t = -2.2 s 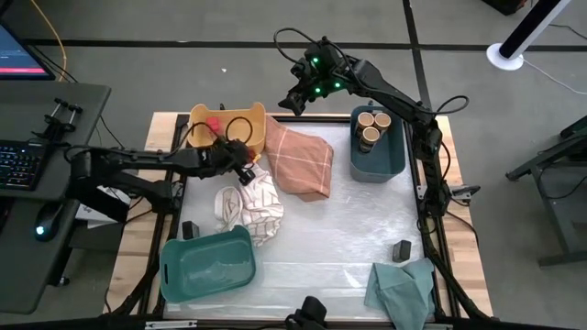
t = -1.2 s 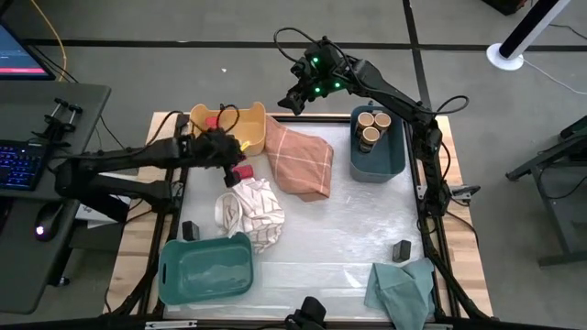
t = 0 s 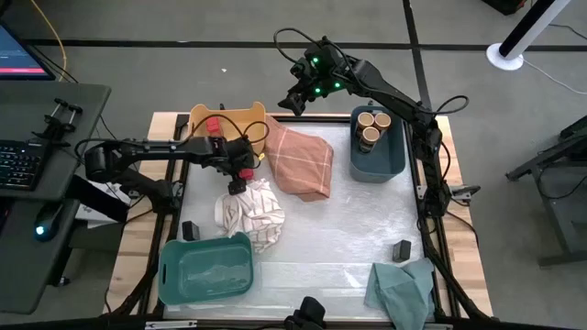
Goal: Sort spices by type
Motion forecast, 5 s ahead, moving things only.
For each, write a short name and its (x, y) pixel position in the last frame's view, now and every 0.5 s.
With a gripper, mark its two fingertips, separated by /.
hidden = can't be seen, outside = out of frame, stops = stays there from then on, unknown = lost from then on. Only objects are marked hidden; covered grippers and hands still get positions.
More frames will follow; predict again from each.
red-capped spice jar: (245, 173) (242, 155) (230, 114) (224, 123) (222, 126) stops
robot's left gripper: (241, 165)/(245, 182) (244, 157)/(247, 166) (216, 114)/(225, 118) (214, 122)/(223, 123) (207, 120)/(222, 123) (209, 107)/(225, 109) (223, 155)/(235, 161) (186, 206)/(202, 211) (180, 220)/(197, 224) (177, 228)/(195, 227) (184, 228)/(202, 227)
robot's right gripper: (278, 105)/(287, 93) (278, 105)/(287, 93) (278, 105)/(287, 93) (277, 104)/(287, 92) (277, 104)/(287, 92) (277, 104)/(287, 92) (280, 108)/(289, 95) (280, 122)/(288, 109) (271, 144)/(281, 131) (274, 149)/(281, 133) (276, 151)/(283, 135)

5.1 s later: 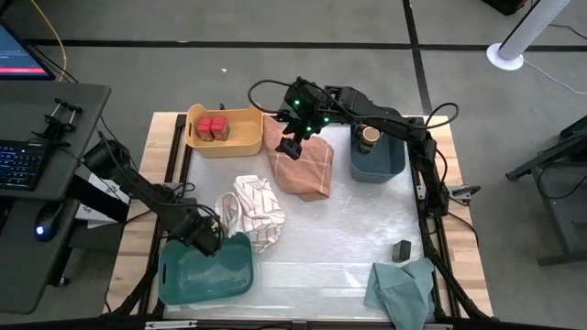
robot's left gripper: (184, 228)/(202, 226) (190, 220)/(196, 220) (205, 218)/(208, 221) (191, 255)/(188, 261) (201, 253)/(196, 258) (183, 268)/(176, 269) (187, 270)/(178, 272) (187, 272)/(179, 274) (191, 273)/(180, 277) (188, 260)/(173, 264) (214, 216)/(213, 229)

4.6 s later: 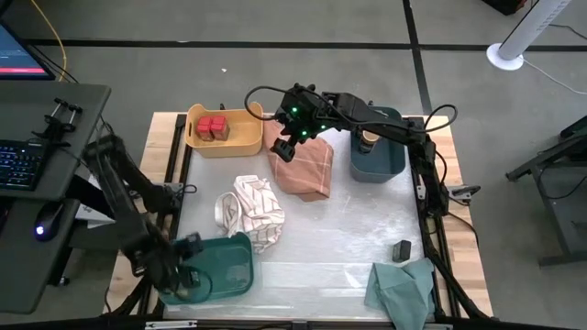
robot's left gripper: (186, 257)/(171, 263) (221, 220)/(219, 232) (256, 272)/(254, 278) (222, 257)/(222, 258) (204, 277)/(204, 277) (186, 274)/(186, 274) (196, 279)/(196, 279) (205, 273)/(205, 273) (205, 271)/(205, 271) (217, 248)/(217, 248) (238, 191)/(238, 191)
robot's right gripper: (271, 150)/(281, 135) (277, 149)/(284, 133) (283, 148)/(289, 131) (283, 148)/(289, 131) (282, 147)/(289, 130) (281, 144)/(288, 128) (280, 143)/(287, 127) (280, 143)/(287, 127) (281, 142)/(288, 126) (317, 119)/(325, 102) (332, 168)/(343, 152)

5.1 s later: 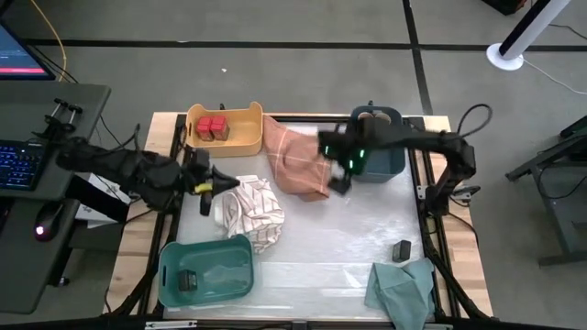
black spice tin: (402, 251) (402, 251) (402, 251) (402, 251) (368, 230) (323, 219) (273, 232) (233, 246) (235, 259) stops
robot's left gripper: (239, 183)/(239, 183) (232, 164)/(232, 164) (232, 158)/(232, 158) (234, 157)/(234, 157) (234, 170)/(234, 170) (211, 176)/(211, 176) (212, 182)/(212, 182) (238, 217)/(238, 217) (236, 249)/(236, 249) (219, 242)/(219, 242) (223, 256)/(223, 256)
robot's right gripper: (338, 188)/(349, 172) (387, 231)/(408, 226) (396, 246)/(418, 245) (393, 248)/(414, 248) (388, 247)/(395, 247) (307, 203)/(311, 201) (231, 237)/(233, 231) (235, 250)/(236, 243) (237, 263)/(238, 256) (237, 260)/(237, 252) (237, 262)/(238, 247)

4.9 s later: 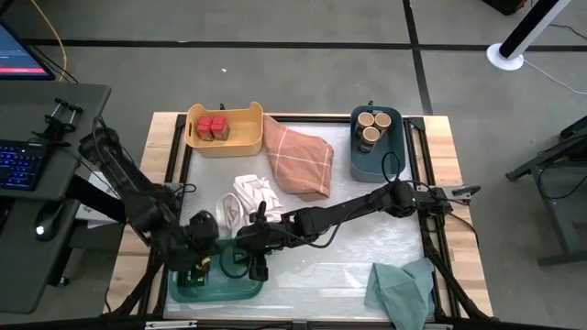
green plastic bin: (216, 270) (216, 270) (216, 268) (216, 264) (216, 259) (214, 254) stops
black spice tin: (192, 276) (192, 276) (192, 273) (194, 266) (196, 259) hidden hidden hidden hidden hidden hidden
black spice tin: (238, 258) (240, 259) (240, 259) hidden hidden (239, 238) (238, 239) stops
robot's left gripper: (222, 251)/(222, 251) (226, 258)/(226, 258) (235, 257)/(233, 269) (238, 251)/(238, 271) (242, 241)/(243, 262) (243, 240)/(244, 249) (236, 233)/(237, 238) (228, 246)/(229, 250) (229, 245)/(230, 250) (236, 240)/(237, 244) (239, 237)/(241, 242)
robot's right gripper: (237, 262)/(238, 247) (239, 256)/(239, 240) (292, 220)/(296, 204) (321, 232)/(328, 218) (323, 235)/(331, 221) (321, 234)/(329, 221) (293, 234)/(299, 219) (256, 243)/(260, 228) (244, 239)/(246, 224) (242, 240)/(243, 225) (246, 244)/(246, 229)

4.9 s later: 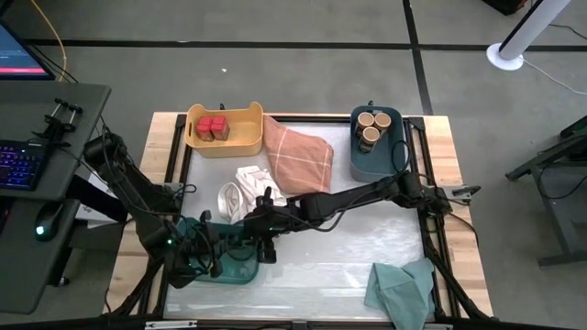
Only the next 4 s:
green plastic bin: (214, 252) (214, 252) (214, 252) (214, 252) (214, 252) (215, 252) (219, 252) (236, 256) (239, 258)
black spice tin: hidden hidden hidden (197, 250) (197, 250) (199, 250) (203, 250) (218, 253) (221, 256)
black spice tin: (235, 242) (235, 242) (236, 241) (237, 241) (236, 238) (240, 241) (251, 253) hidden hidden
robot's left gripper: (239, 237)/(240, 241) (240, 239)/(241, 245) (234, 238)/(234, 254) (216, 231)/(215, 249) (195, 238)/(195, 255) (195, 242)/(194, 259) (195, 246)/(194, 262) (197, 253)/(195, 269) (197, 254)/(196, 268)
robot's right gripper: (246, 243)/(246, 228) (246, 242)/(247, 234) (249, 241)/(249, 233) (250, 238)/(249, 229) (248, 232)/(247, 224) (245, 243)/(241, 235) (259, 251)/(255, 244) (278, 261)/(272, 256) (280, 259)/(270, 254)

